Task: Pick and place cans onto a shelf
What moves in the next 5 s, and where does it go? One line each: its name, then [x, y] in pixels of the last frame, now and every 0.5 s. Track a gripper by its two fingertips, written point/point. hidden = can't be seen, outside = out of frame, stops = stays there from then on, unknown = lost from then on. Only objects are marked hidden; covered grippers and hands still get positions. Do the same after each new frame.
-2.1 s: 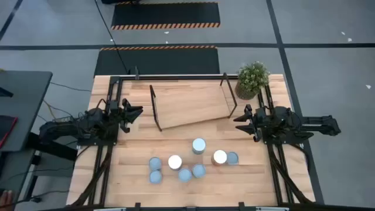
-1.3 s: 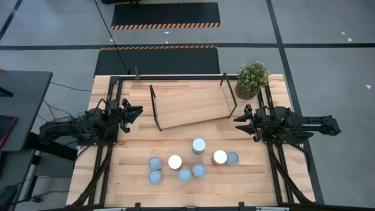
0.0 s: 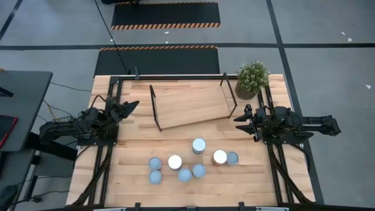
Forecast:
robot's left gripper: [139, 102]/[138, 103] [136, 102]/[134, 103] [143, 98]/[141, 100] [171, 117]/[170, 119] [174, 146]/[175, 149] [170, 171]/[173, 179] [163, 166]/[168, 177] [166, 161]/[172, 172] [171, 157]/[178, 168] [175, 155]/[181, 166] [175, 156]/[181, 167]
robot's right gripper: [235, 126]/[234, 120] [236, 112]/[236, 107] [254, 90]/[250, 89] [242, 101]/[239, 98] [244, 92]/[241, 90] [237, 98]/[234, 95] [232, 98]/[230, 94] stops

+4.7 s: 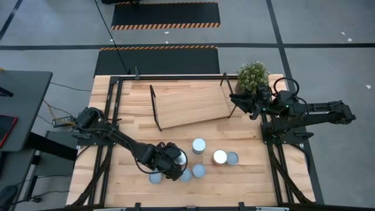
tall can with yellow-green label: [179, 159] [179, 159] [180, 159] [180, 158] [181, 156] [181, 152] [180, 149] [178, 146] stops
robot's left gripper: [174, 156]/[181, 166] [175, 156]/[181, 167] [174, 156]/[182, 168] [175, 153]/[183, 167] [175, 150]/[184, 163] [177, 145]/[185, 157] [176, 143]/[185, 155] [165, 143]/[175, 154] [167, 147]/[176, 159] [170, 143]/[179, 155] [173, 141]/[183, 152]

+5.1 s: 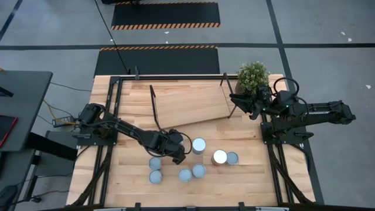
tall can with yellow-green label: [177, 144] hidden hidden [178, 118] [176, 110] [175, 106] [175, 107] [175, 109] [174, 112] [171, 110] [166, 103]
robot's left gripper: [173, 141]/[183, 152] [174, 138]/[183, 149] [175, 136]/[182, 146] [178, 113]/[183, 123] [174, 106]/[179, 115] [174, 107]/[180, 119] [174, 104]/[180, 116] [181, 96]/[187, 110] [175, 98]/[181, 111] [172, 96]/[176, 110] [167, 89]/[172, 102]

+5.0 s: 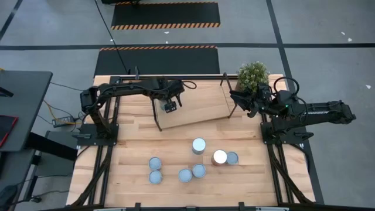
tall can with yellow-green label: [166, 103] [163, 95] stops
robot's left gripper: [167, 89]/[172, 102] [165, 92]/[166, 107] [165, 88]/[165, 103] [162, 84]/[164, 99] [184, 115]/[187, 127] [184, 132]/[188, 145] [169, 150]/[173, 165] [161, 148]/[167, 164] [147, 169]/[153, 186] [151, 178]/[157, 194] [163, 167]/[169, 182]
robot's right gripper: [231, 95]/[230, 91] [230, 95]/[229, 91] [230, 95]/[229, 91] [230, 95]/[229, 91] [228, 100]/[226, 96] [217, 121]/[215, 116] [219, 135]/[218, 129] [222, 144]/[221, 136] [226, 143]/[226, 133] [222, 141]/[222, 131] [222, 141]/[221, 130]

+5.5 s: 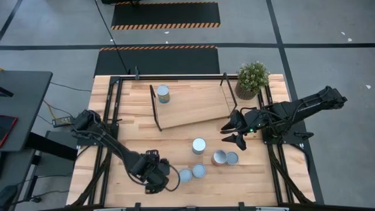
robot's left gripper: [158, 165]/[158, 183] [157, 169]/[151, 185] [158, 169]/[149, 182] [162, 171]/[152, 184] [164, 169]/[155, 183] [165, 167]/[159, 177] [175, 134]/[171, 145] [184, 110]/[181, 120] [181, 106]/[179, 117] stops
robot's right gripper: [222, 140]/[221, 130] [220, 138]/[221, 128] [220, 138]/[220, 128] [219, 138]/[220, 129] [219, 138]/[220, 129] [219, 138]/[220, 129] [218, 136]/[219, 127] [217, 133]/[218, 125] stops

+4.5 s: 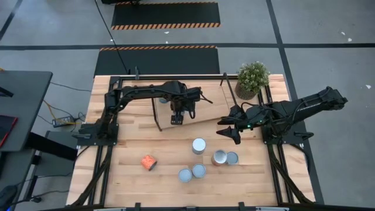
robot's left gripper: [179, 108]/[179, 119] [180, 108]/[179, 119] [180, 107]/[180, 118] [179, 104]/[180, 117] [179, 104]/[179, 117] [178, 97]/[185, 108] [172, 106]/[182, 114] [173, 106]/[183, 113] [172, 105]/[184, 111] [174, 109]/[184, 115] [174, 111]/[184, 118]

